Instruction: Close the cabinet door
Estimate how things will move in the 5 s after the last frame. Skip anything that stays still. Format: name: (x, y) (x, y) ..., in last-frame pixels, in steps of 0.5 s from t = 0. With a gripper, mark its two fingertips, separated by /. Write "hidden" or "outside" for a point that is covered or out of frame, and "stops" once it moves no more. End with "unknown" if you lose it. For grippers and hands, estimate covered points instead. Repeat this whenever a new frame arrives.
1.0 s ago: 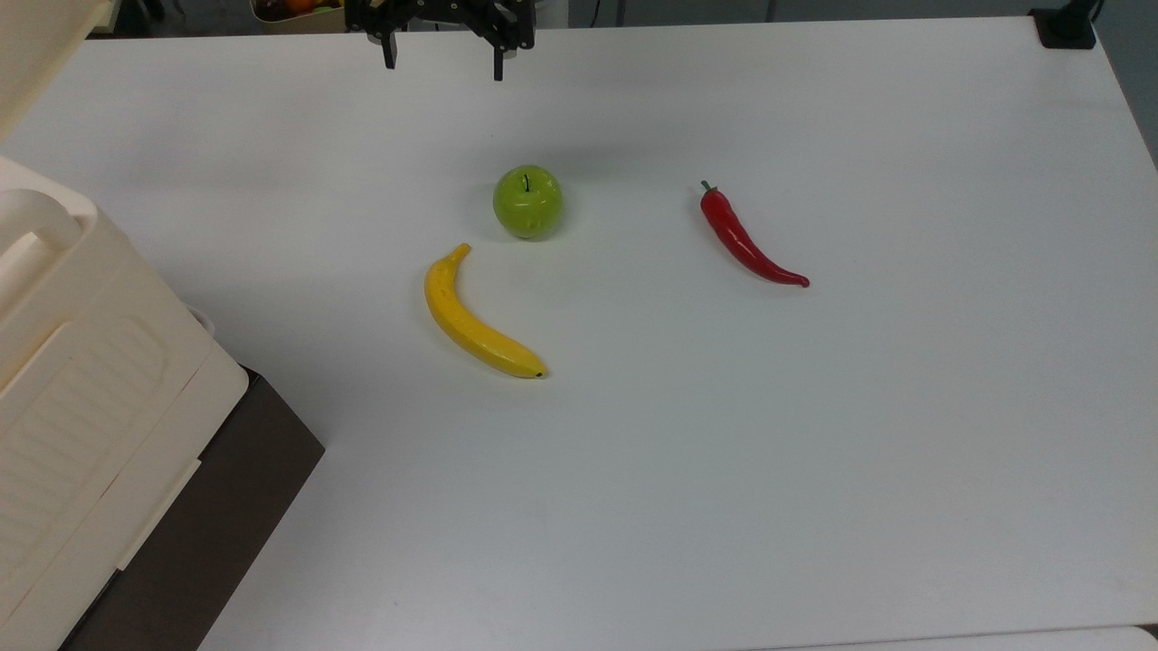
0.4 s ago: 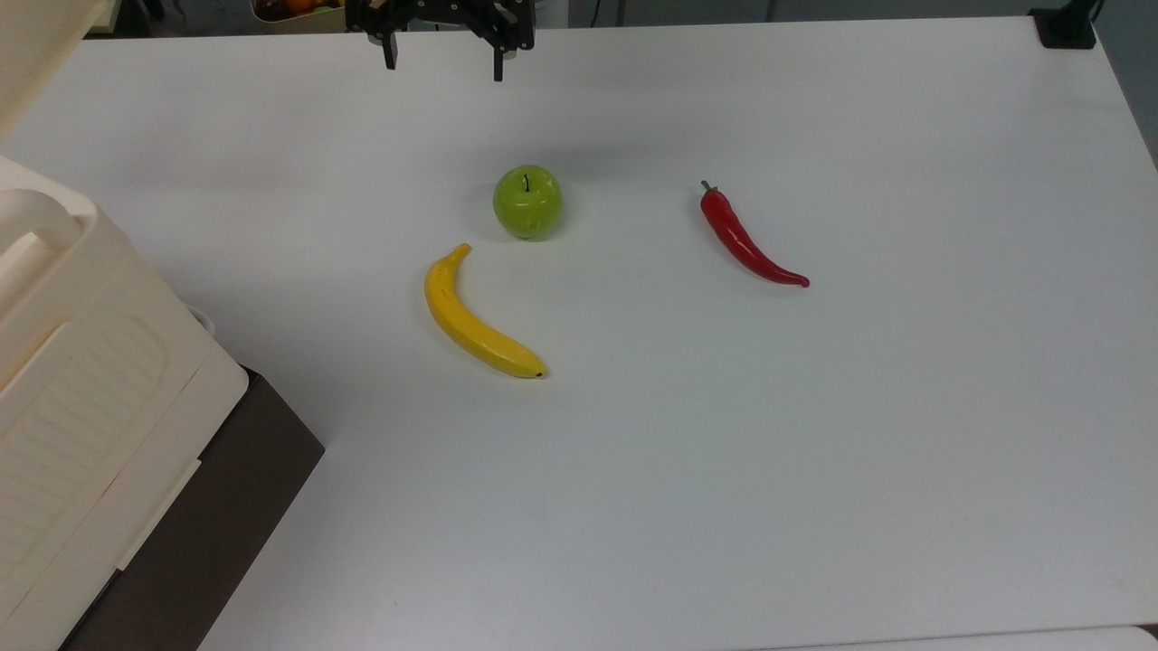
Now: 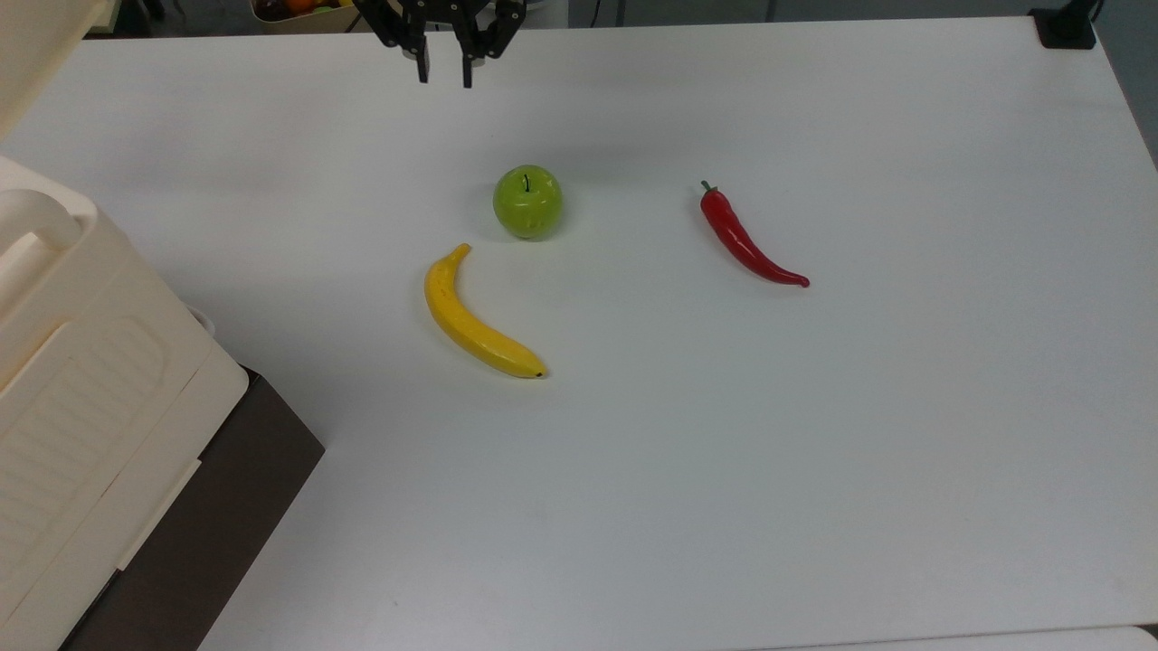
cream plastic cabinet door: (33, 45) (33, 45) (33, 45) (33, 45) (33, 45) (33, 45) (33, 45) (51, 49) (96, 80) (101, 209) hidden
gripper: (423, 93)/(470, 98) (444, 97)/(444, 97) (385, 76)/(386, 76) (228, 4)/(229, 4) outside outside outside outside (48, 15)/(48, 15) (70, 137)/(71, 137) (53, 208)/(54, 208)

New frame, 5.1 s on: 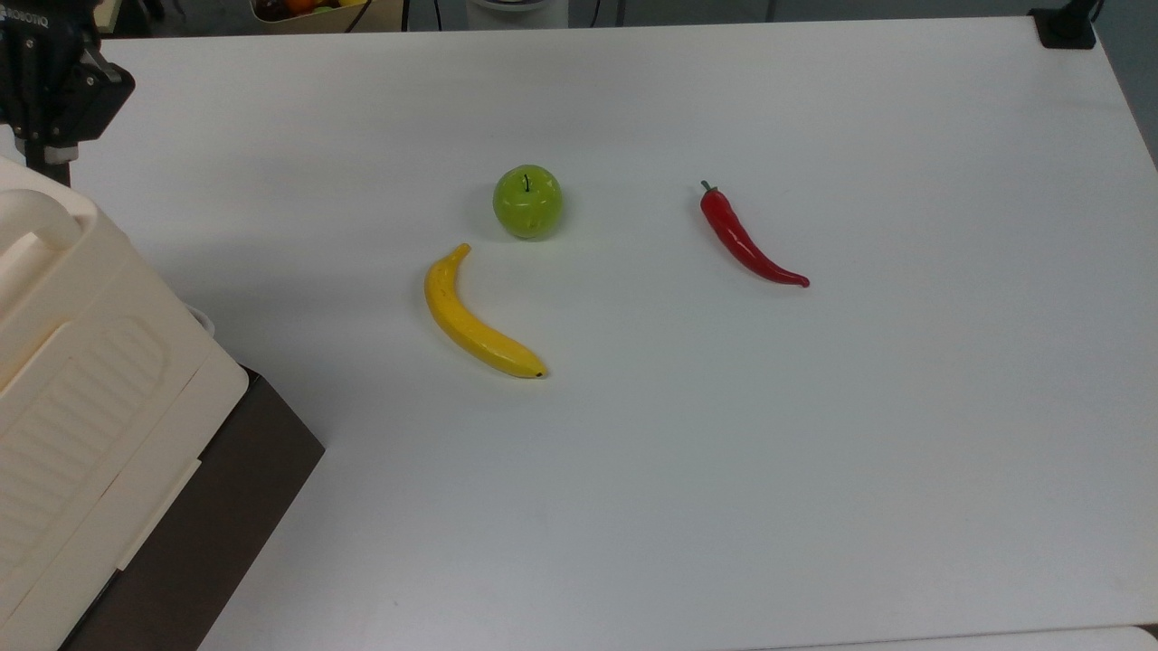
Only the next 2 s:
gripper: (53, 207)/(54, 208) (212, 195)/(213, 195) (418, 103)/(419, 103) (465, 89)/(476, 90) (426, 86)/(495, 89)

